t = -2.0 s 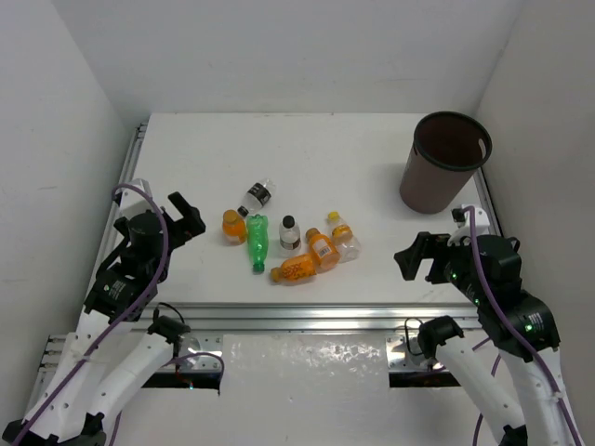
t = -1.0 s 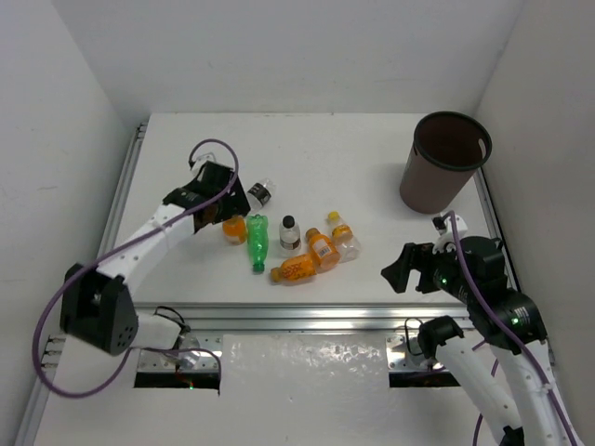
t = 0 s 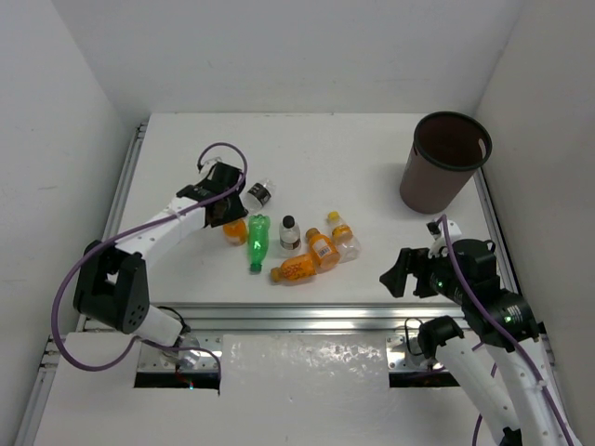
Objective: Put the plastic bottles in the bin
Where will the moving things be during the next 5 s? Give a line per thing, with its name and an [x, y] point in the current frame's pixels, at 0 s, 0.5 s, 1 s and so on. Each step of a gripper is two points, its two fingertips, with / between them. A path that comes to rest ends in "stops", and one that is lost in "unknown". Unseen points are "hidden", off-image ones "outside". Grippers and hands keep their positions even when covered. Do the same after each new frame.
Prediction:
stubby orange bottle: [234, 229] [242, 212] [261, 206] [285, 220] [324, 174] [407, 121] [446, 140] hidden hidden hidden hidden
clear bottle with black cap: [290, 235] [290, 235] [290, 235] [290, 235] [290, 235] [290, 235] [290, 235] [290, 235] [290, 235] [289, 231] [287, 218]
robot's left gripper: [227, 219]/[237, 215] [214, 202]/[226, 197] [250, 201]/[257, 200] [267, 205]/[272, 204] [242, 181]/[266, 170] [201, 207]/[234, 197] [202, 215]/[235, 208] [192, 219]/[225, 211] [202, 222]/[234, 216] stops
robot's right gripper: [382, 278]/[411, 273] [353, 254]/[374, 247] [307, 225]/[317, 196] [282, 255]/[284, 221] [287, 205]/[298, 188] [418, 117]/[440, 124] [427, 128]/[462, 139] [313, 227]/[338, 214] [274, 234]/[302, 220] [279, 229]/[297, 221] [280, 225]/[293, 219]

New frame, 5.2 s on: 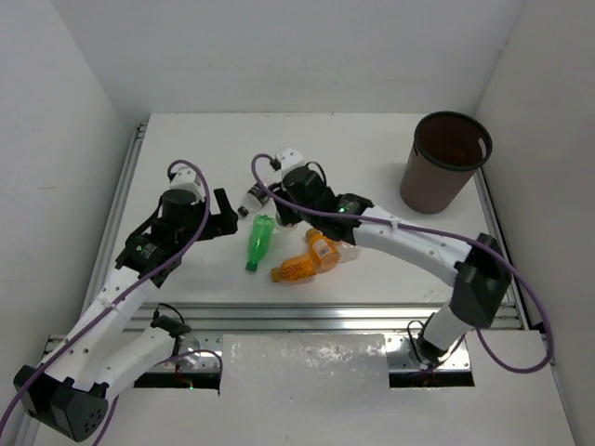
clear bottle with black cap: [286, 213] [396, 130] [458, 125] hidden hidden hidden hidden hidden hidden hidden hidden
clear bottle with yellow cap: [343, 236] [343, 236] [343, 236] [343, 236] [343, 236] [347, 231] [384, 188] [446, 129] hidden [437, 153] [439, 153]
green bottle: [259, 242] [259, 242] [259, 242] [259, 242] [259, 242] [259, 242] [259, 242] [259, 242] [259, 242] [259, 242] [271, 239]
robot's left gripper: [203, 220]/[236, 215] [203, 220]/[236, 215] [206, 223]/[239, 218] [204, 222]/[237, 217] [204, 222]/[237, 217] [204, 222]/[237, 217] [206, 222]/[238, 217] [207, 222]/[240, 218] [217, 229]/[248, 222] [242, 246]/[271, 241] [253, 253]/[270, 252]
robot's right gripper: [281, 206]/[294, 199] [427, 84]/[447, 86] [448, 119]/[485, 129] [348, 183]/[379, 177] [329, 232]/[353, 225] [339, 235]/[355, 230] [361, 181]/[376, 178] [447, 108]/[470, 114] [412, 111]/[451, 118] [347, 236]/[372, 235] [347, 237]/[370, 232]

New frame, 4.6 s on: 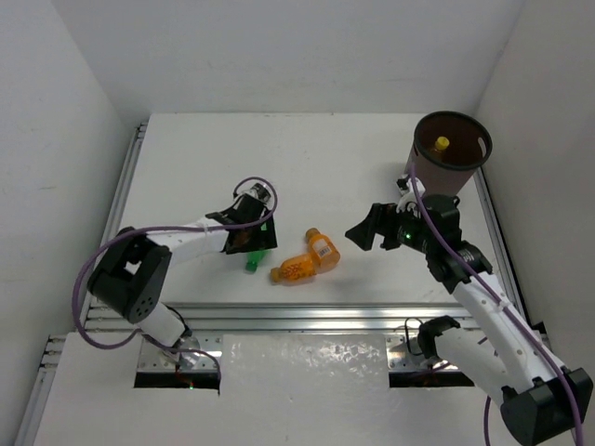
green bottle: [259, 242] [277, 237] [294, 233] [307, 223] [374, 163] [448, 132] [448, 162] stops
clear bottle with black label: [257, 197] [257, 197] [257, 197] [257, 197] [257, 197] [257, 197] [257, 197] [257, 197] [266, 195] [308, 216] [332, 226]
robot's left gripper: [245, 249]/[272, 245] [253, 250]/[271, 250] [295, 230]/[309, 236] [309, 242]/[318, 251] [239, 214]/[273, 212] [226, 216]/[263, 213] [227, 182]/[260, 184] [244, 194]/[270, 201] [260, 200]/[270, 201] [321, 215]/[328, 221] [340, 234]/[345, 240]
robot's right gripper: [347, 233]/[371, 229] [345, 238]/[368, 233] [324, 232]/[334, 226] [298, 227]/[300, 222] [378, 115]/[397, 119] [454, 112]/[489, 124] [410, 169]/[444, 174] [371, 244]/[392, 235] [367, 248]/[383, 237] [353, 215]/[357, 208] [328, 224]/[330, 216]

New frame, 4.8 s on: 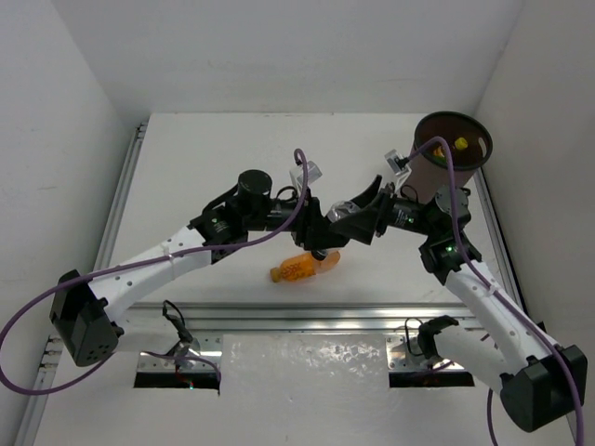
clear bottle with black label: [332, 228] [331, 222] [330, 220] [386, 164] [439, 137] [442, 152] [434, 151] stops
orange bottle with patterned label: [295, 269] [295, 269] [295, 269] [295, 269] [295, 269] [293, 269] [291, 270] [283, 274] [282, 246] [284, 215] [286, 216]
robot's left gripper: [340, 235]/[344, 242] [325, 225]/[343, 237] [314, 226]/[329, 241] [282, 215]/[308, 228] [248, 224]/[281, 229] [279, 243]/[307, 255] [290, 256]/[314, 272] [279, 276]/[295, 283] [279, 225]/[296, 225] [296, 215]/[306, 209] [289, 216]/[296, 211]
robot's right gripper: [330, 225]/[333, 211] [328, 220]/[331, 211] [326, 221]/[327, 211] [351, 161]/[364, 160] [452, 116]/[484, 134] [388, 155]/[421, 161] [380, 183]/[410, 185] [375, 189]/[403, 189] [320, 247]/[327, 232] [285, 263]/[290, 243] [280, 245]/[282, 239]

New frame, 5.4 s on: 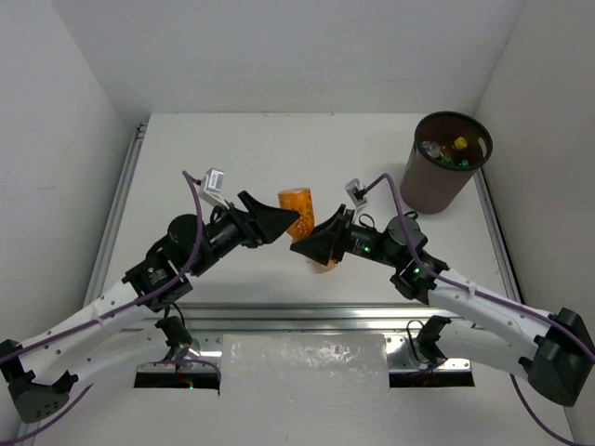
clear bottle with black label: [433, 151] [433, 151] [433, 151] [433, 151] hidden [445, 157] [445, 157] [445, 157] [445, 157] [445, 157] hidden
orange bottle with patterned label: [298, 216] [343, 171] [463, 91] [458, 140] hidden [467, 157] [467, 157] [467, 157] [467, 157] [467, 157] hidden
orange bottle with white label: [323, 249] [323, 249] [323, 249] [323, 249] [323, 249] [323, 249] [317, 252] [314, 255] [327, 249] [352, 214] [423, 123]
robot's left gripper: [279, 216]/[297, 212] [243, 182]/[272, 172] [242, 213]/[275, 211] [248, 218]/[281, 219] [262, 229]/[294, 218] [290, 236]/[320, 223] [311, 249]/[327, 242] [318, 248]/[333, 241] [332, 241]/[343, 237] [312, 224]/[338, 213] [227, 237]/[262, 225]
robot's right gripper: [292, 244]/[295, 238] [329, 192]/[338, 191] [444, 108]/[454, 116] [447, 127]/[473, 144] [358, 156]/[393, 156] [379, 204]/[415, 204] [381, 230]/[416, 227] [330, 269]/[348, 265] [316, 261]/[324, 261] [322, 250]/[331, 249] [396, 140]/[417, 144]

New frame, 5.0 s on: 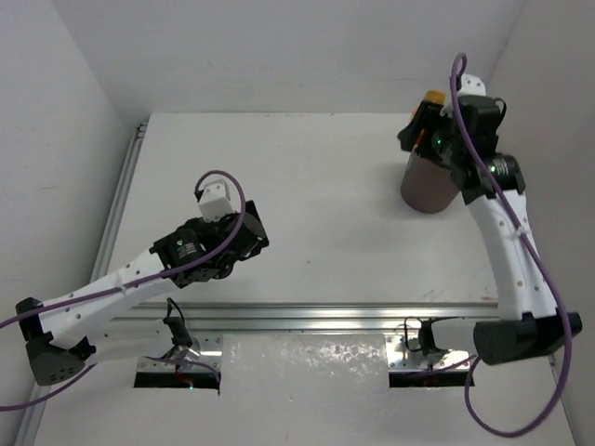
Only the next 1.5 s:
orange bottle with white label: [426, 119] [445, 131] [443, 139] [437, 139]
robot's left gripper: [223, 240]/[259, 229] [207, 249]/[244, 243] [200, 242]/[238, 234] [176, 220]/[212, 207]
robot's right gripper: [403, 135]/[425, 140] [444, 132]/[475, 139] [430, 135]/[468, 144] [415, 237]/[452, 237]

